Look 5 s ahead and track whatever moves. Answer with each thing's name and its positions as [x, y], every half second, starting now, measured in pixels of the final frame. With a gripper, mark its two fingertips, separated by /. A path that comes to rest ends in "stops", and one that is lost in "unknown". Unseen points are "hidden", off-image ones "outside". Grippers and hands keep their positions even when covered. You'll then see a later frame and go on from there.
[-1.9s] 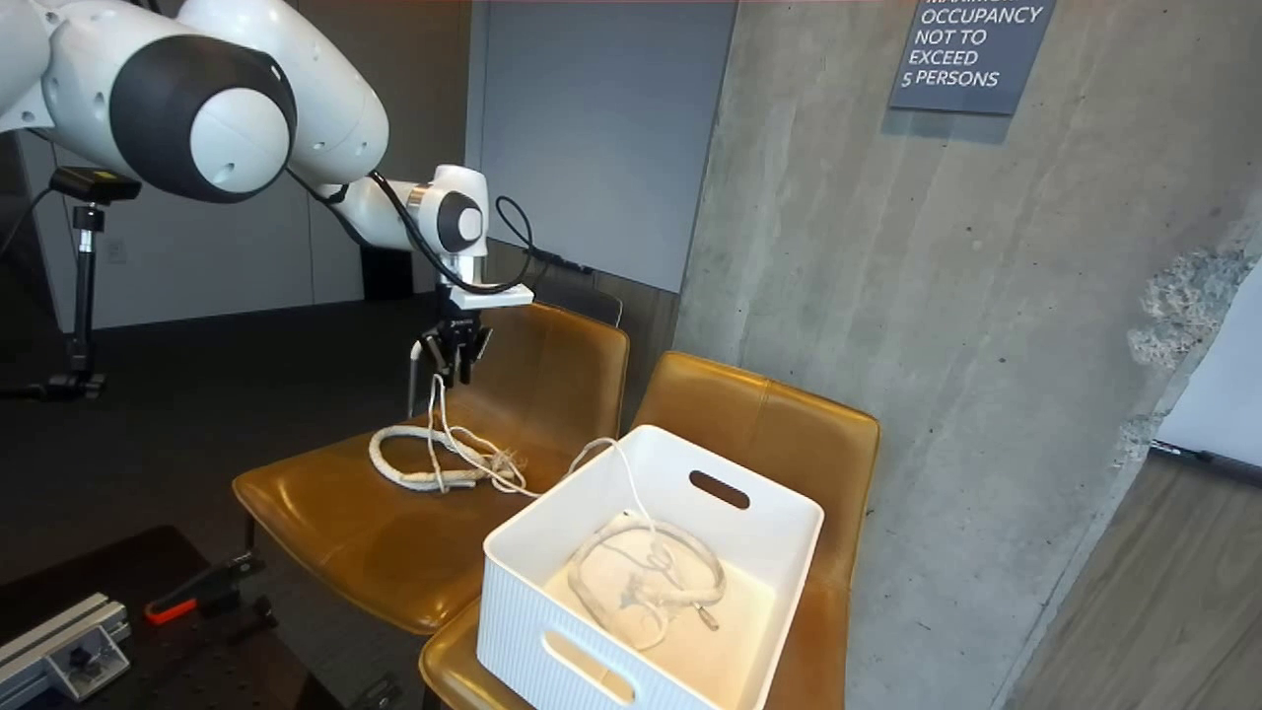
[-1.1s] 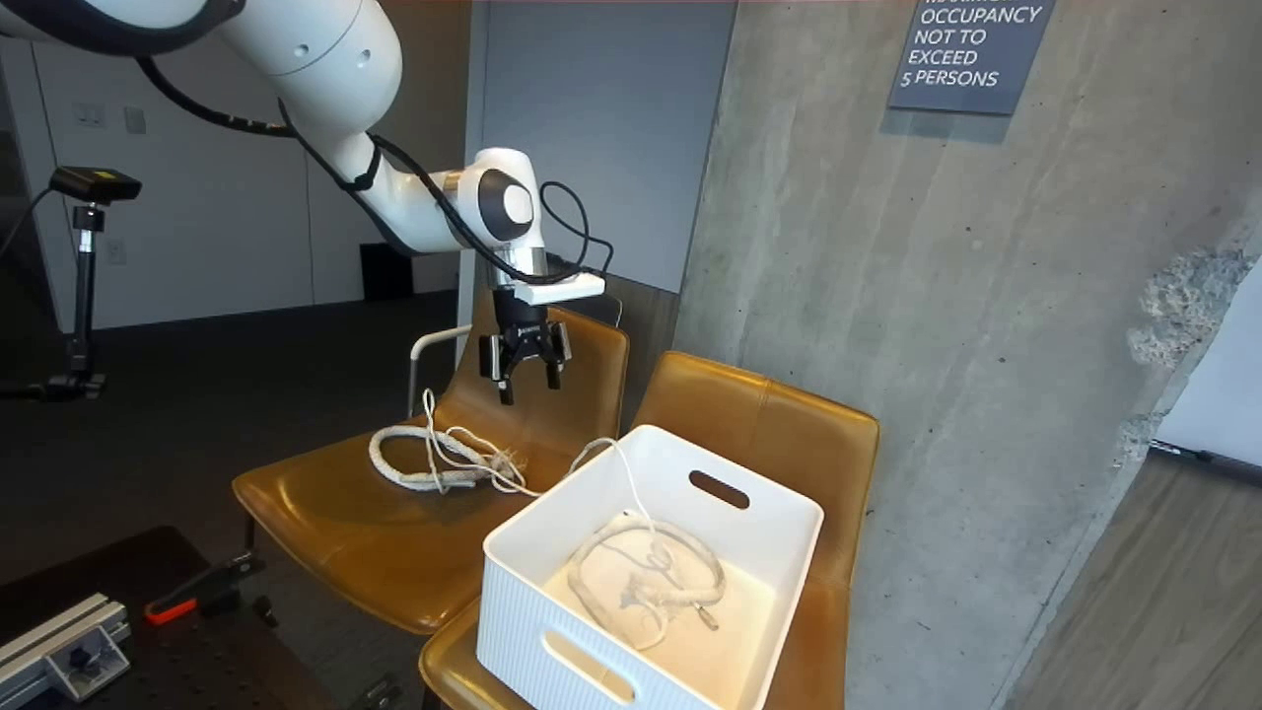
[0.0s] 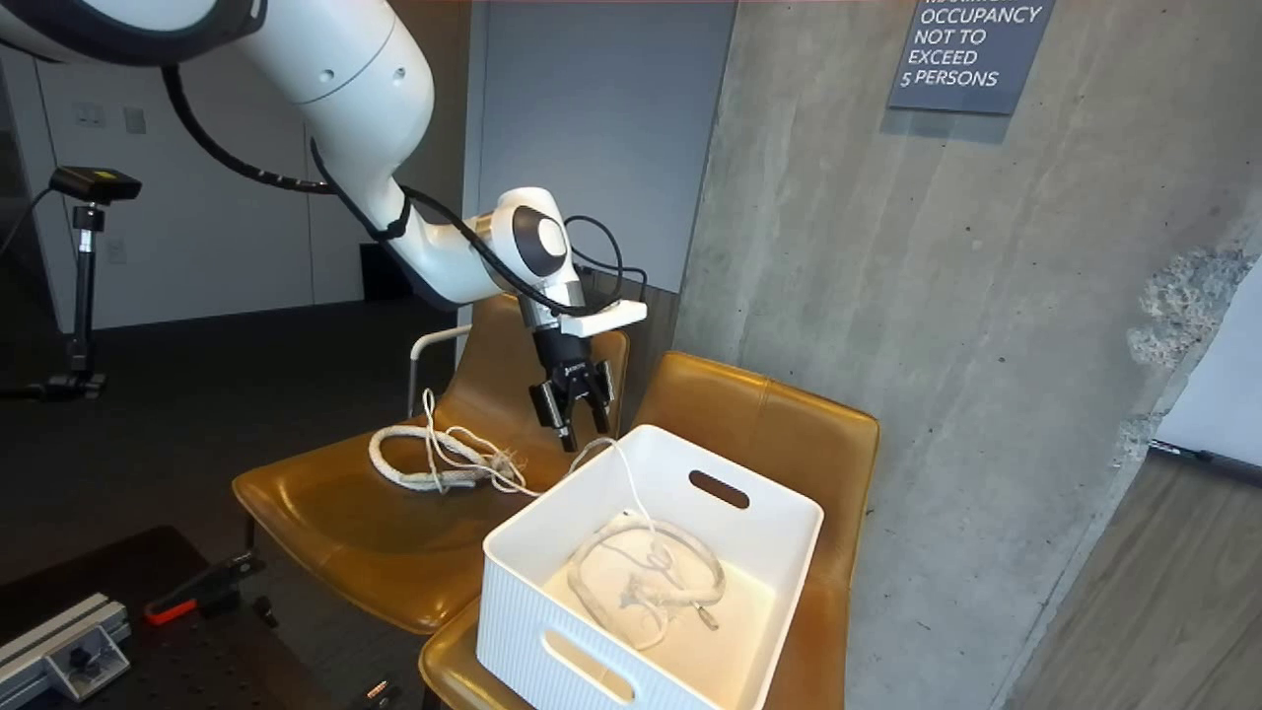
long thin white cord: [548, 487] [548, 487] [550, 483] [520, 450] [471, 431] [458, 437] [456, 445] stops
gripper: [606, 431]/[576, 448] [609, 447]/[590, 459] [598, 436]/[597, 437] [510, 396]/[509, 397] [409, 350]/[408, 350] [414, 351]/[413, 352] [466, 378]/[453, 382] [502, 331]/[462, 343] [560, 328]/[509, 350] [661, 367]/[616, 401] [735, 327]/[701, 362]

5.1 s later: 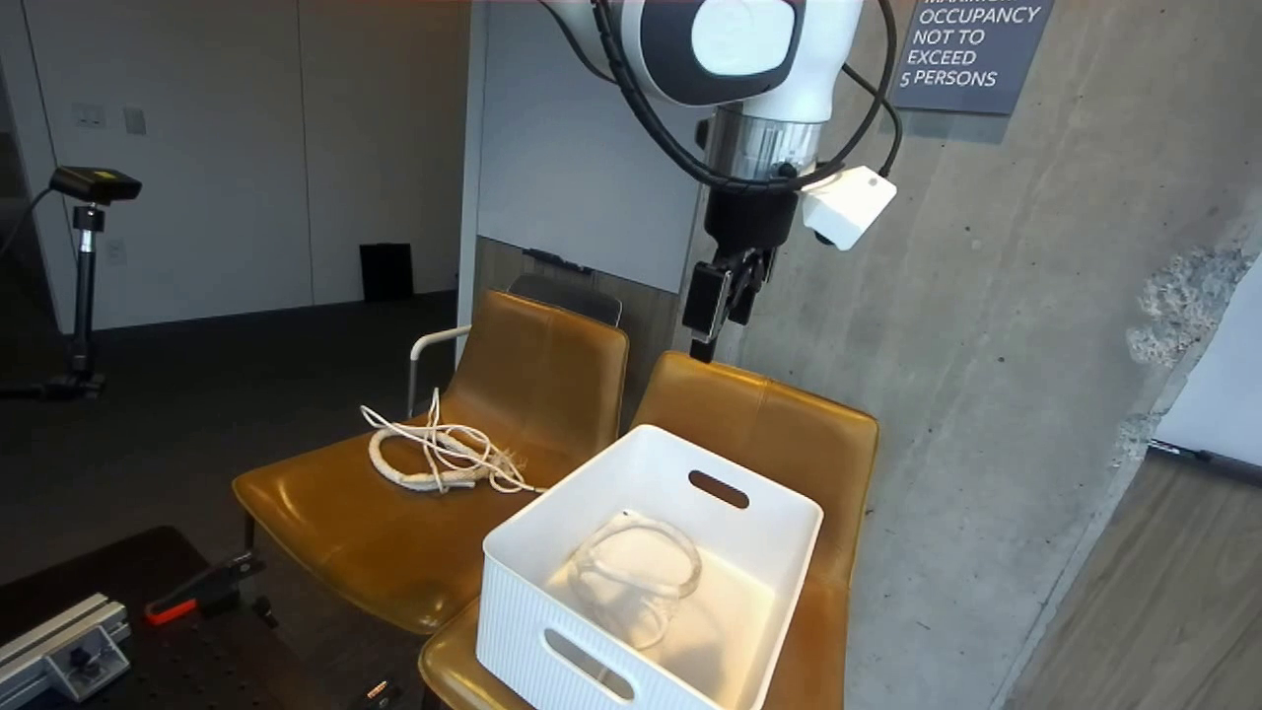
thick white rope: [637, 562] [637, 562] [637, 562] [637, 562] [637, 562] [637, 562] [637, 562] [637, 562] [638, 563] [653, 537] [663, 467]
short thin white rope: [629, 602] [629, 602] [629, 602] [629, 602] [629, 602] [629, 602] [629, 602] [630, 603] [634, 607] [647, 584] [643, 506]
gripper: [738, 325]/[704, 360] [732, 329]/[699, 363] [722, 370]/[688, 405] [680, 441]/[649, 483] [656, 487]/[629, 533] [656, 522]/[635, 568] [659, 555]/[644, 602] [660, 577]/[651, 613] [660, 589]/[657, 598] [660, 553]/[657, 560] [684, 401]/[680, 406]

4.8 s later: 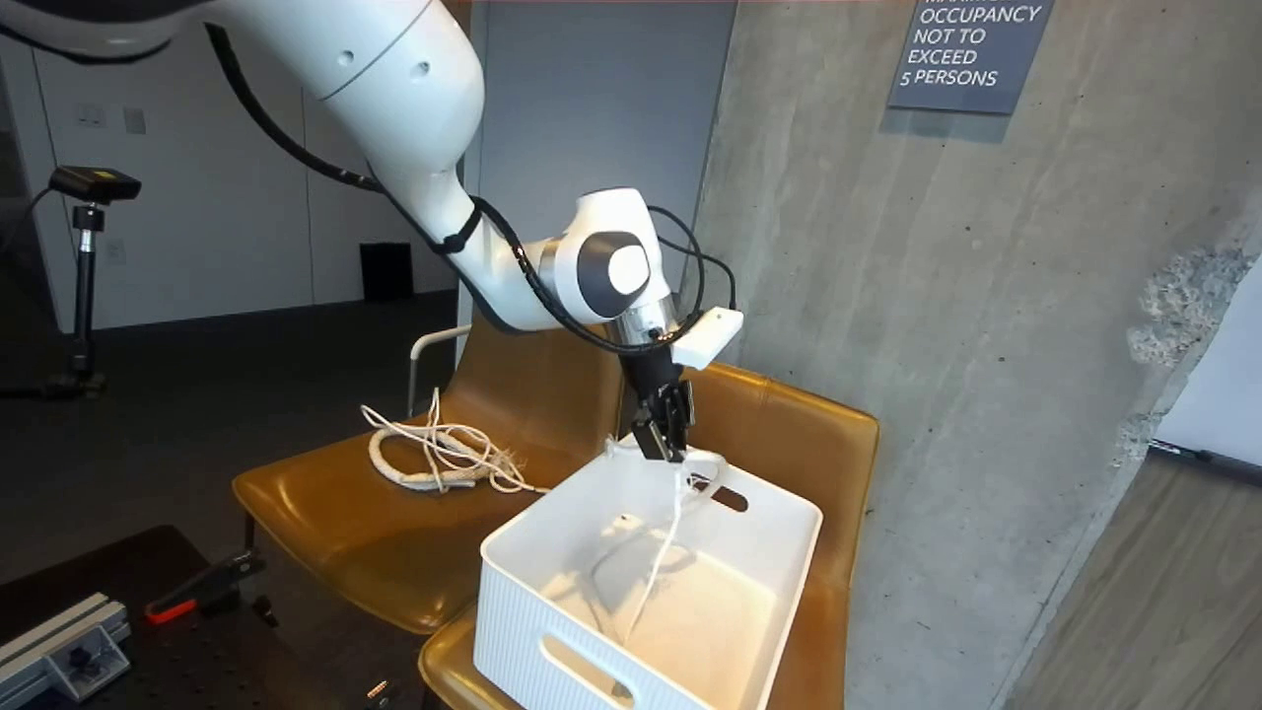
thick white rope: [670, 503] [651, 414] [581, 351] [435, 321] [438, 335] [488, 350] [493, 446] stops
short thin white rope: [661, 552] [618, 437] [538, 350] [371, 294] [438, 339] [458, 367] [457, 463] stops
gripper: [681, 466]/[677, 472] [645, 310]/[641, 314] [507, 243]/[503, 247] [384, 224]/[381, 227] [429, 237]/[426, 240] [478, 255]/[473, 258] [485, 290]/[462, 301] [522, 295]/[482, 313] [580, 343]/[545, 365] [638, 374]/[612, 401] [671, 430]/[650, 467]

